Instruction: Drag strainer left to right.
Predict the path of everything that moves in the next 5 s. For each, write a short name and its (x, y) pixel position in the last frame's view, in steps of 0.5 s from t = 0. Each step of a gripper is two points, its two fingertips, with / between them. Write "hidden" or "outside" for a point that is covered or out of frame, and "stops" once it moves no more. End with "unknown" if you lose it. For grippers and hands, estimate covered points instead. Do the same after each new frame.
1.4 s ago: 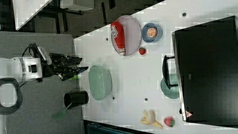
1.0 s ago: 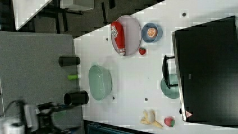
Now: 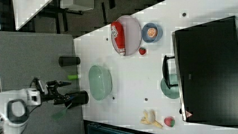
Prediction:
green oval strainer: (100, 82) (100, 82) (100, 82) (101, 82) (101, 81) (103, 81) (107, 82) (115, 81) (126, 80) (137, 78) (143, 78)
robot gripper: (71, 83)/(75, 96) (82, 81)/(84, 95) (92, 79)/(94, 92) (97, 77)/(98, 90) (101, 74)/(103, 89) (105, 74)/(107, 88) (109, 75)/(111, 90) (119, 74)/(121, 89) (131, 72)/(132, 88) (144, 69)/(145, 87) (151, 68)/(153, 85)

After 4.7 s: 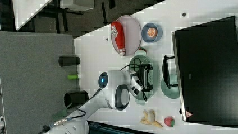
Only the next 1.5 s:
robot gripper: (151, 68)/(152, 87) (151, 67)/(153, 84) (129, 71)/(133, 87) (108, 74)/(112, 91)

